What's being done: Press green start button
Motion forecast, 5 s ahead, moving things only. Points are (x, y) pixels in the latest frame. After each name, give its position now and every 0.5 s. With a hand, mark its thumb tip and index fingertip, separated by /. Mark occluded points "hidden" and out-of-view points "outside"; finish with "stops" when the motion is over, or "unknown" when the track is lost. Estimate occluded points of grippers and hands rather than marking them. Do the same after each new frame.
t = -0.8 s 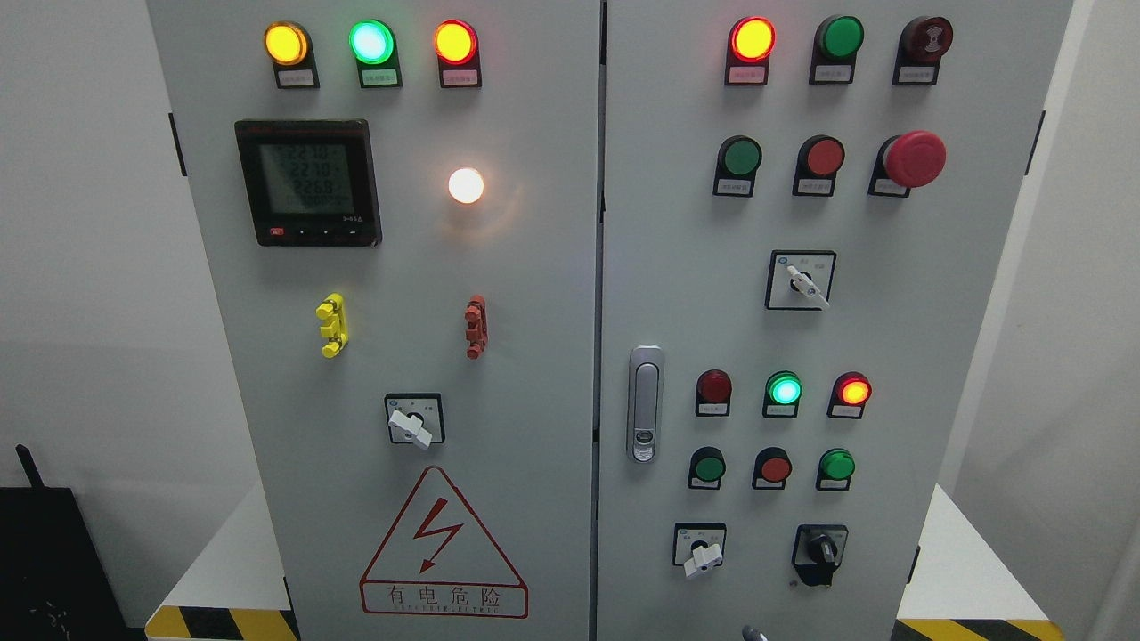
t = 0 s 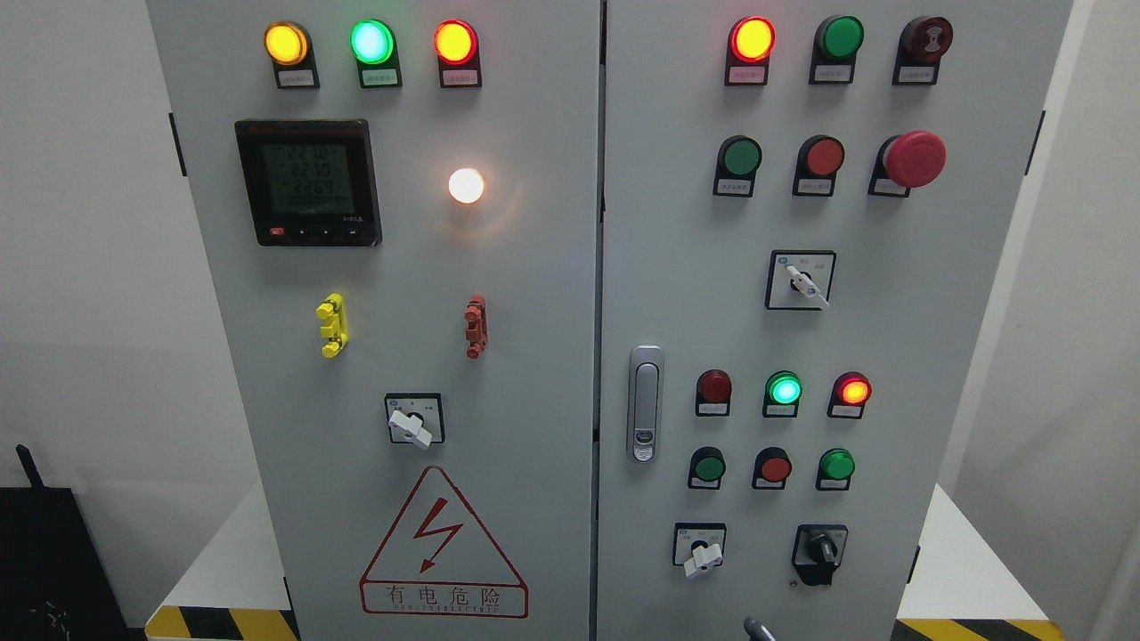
five-fingered robot hand: (730, 639)/(748, 620) (727, 639)/(746, 586) (721, 639)/(748, 552) (712, 639)/(736, 527) (705, 609)/(737, 506) (698, 579)/(739, 485) (691, 568)/(729, 476) (685, 562)/(717, 471) (680, 557)/(710, 466) (680, 558)/(708, 468) (682, 566)/(709, 477)

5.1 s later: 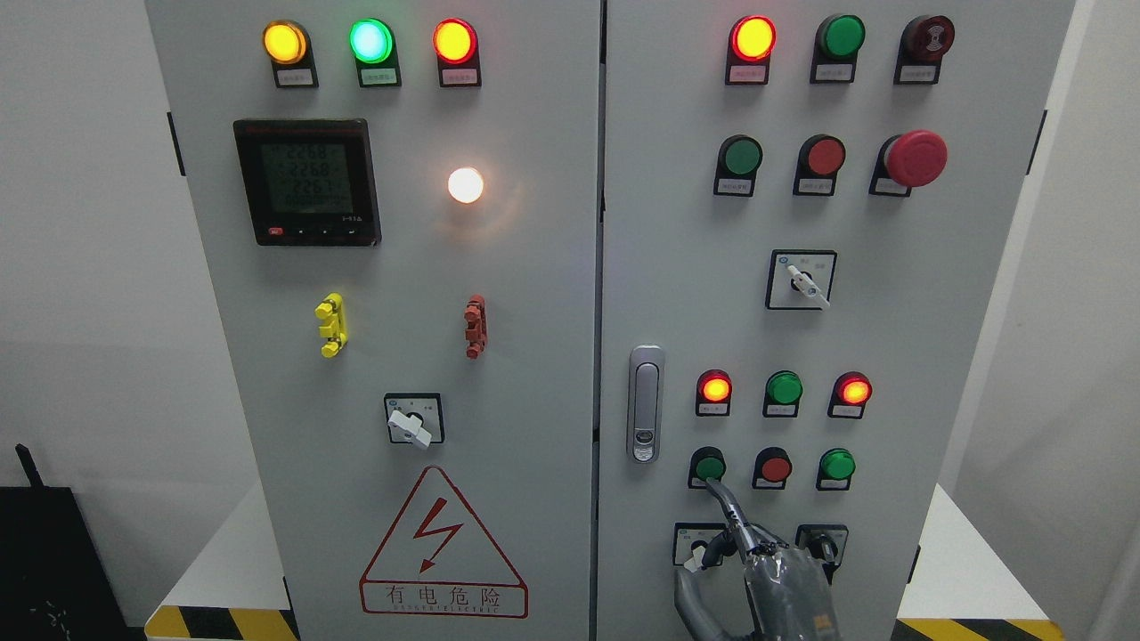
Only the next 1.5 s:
five-fingered robot hand: (682, 568)/(709, 479) (702, 607)/(730, 518) (716, 622)/(746, 529) (731, 636)/(761, 541)

